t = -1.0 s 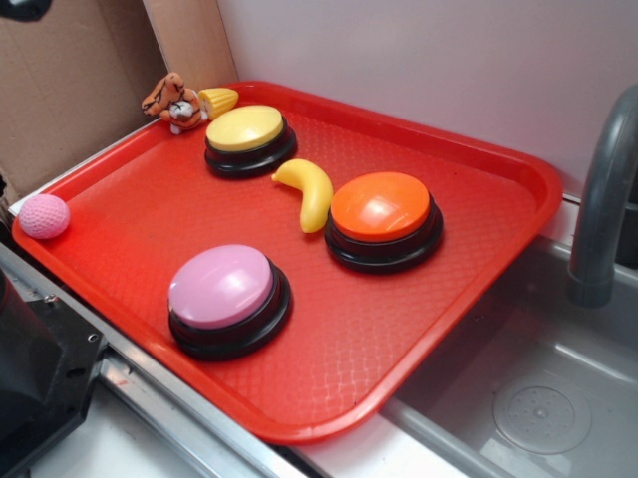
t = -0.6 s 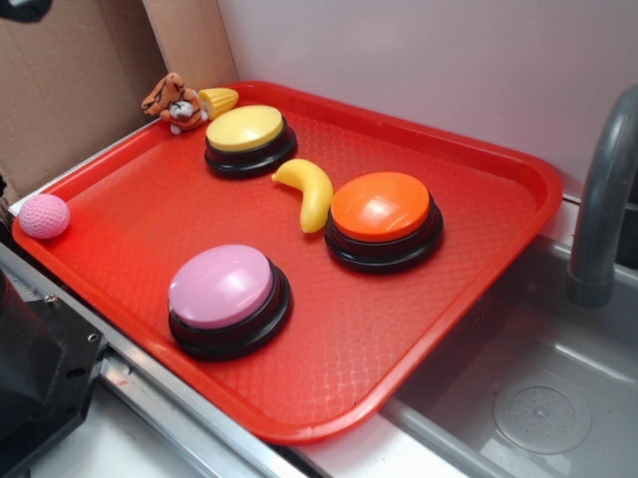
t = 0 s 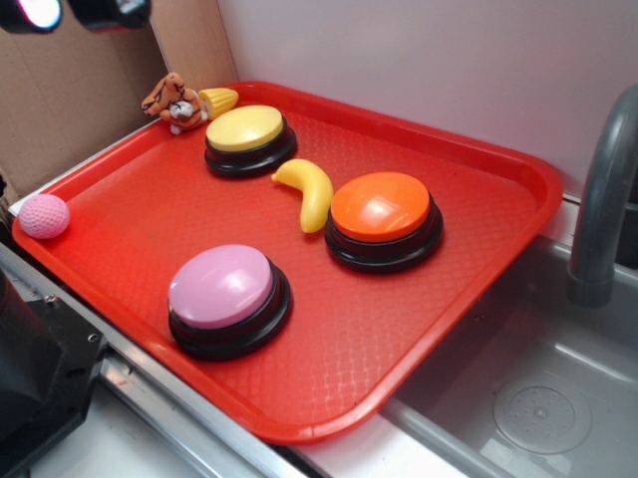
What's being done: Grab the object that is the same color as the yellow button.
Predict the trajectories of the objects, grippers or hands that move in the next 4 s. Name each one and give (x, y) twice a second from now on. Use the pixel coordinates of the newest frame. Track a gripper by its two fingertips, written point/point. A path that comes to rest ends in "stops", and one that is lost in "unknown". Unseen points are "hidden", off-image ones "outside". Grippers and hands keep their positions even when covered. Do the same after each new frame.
yellow toy banana: (310, 191) (310, 191) (310, 191) (310, 191) (310, 191) (295, 170) (279, 149) (231, 115) (161, 90)
robot's right gripper: (60, 37)/(129, 32) (141, 72)/(226, 53) (218, 121)/(299, 97) (270, 173)/(343, 151) (283, 205)/(351, 186) (302, 204)/(346, 191) (280, 174)/(327, 167) (239, 116)/(285, 111) (186, 95)/(223, 100)

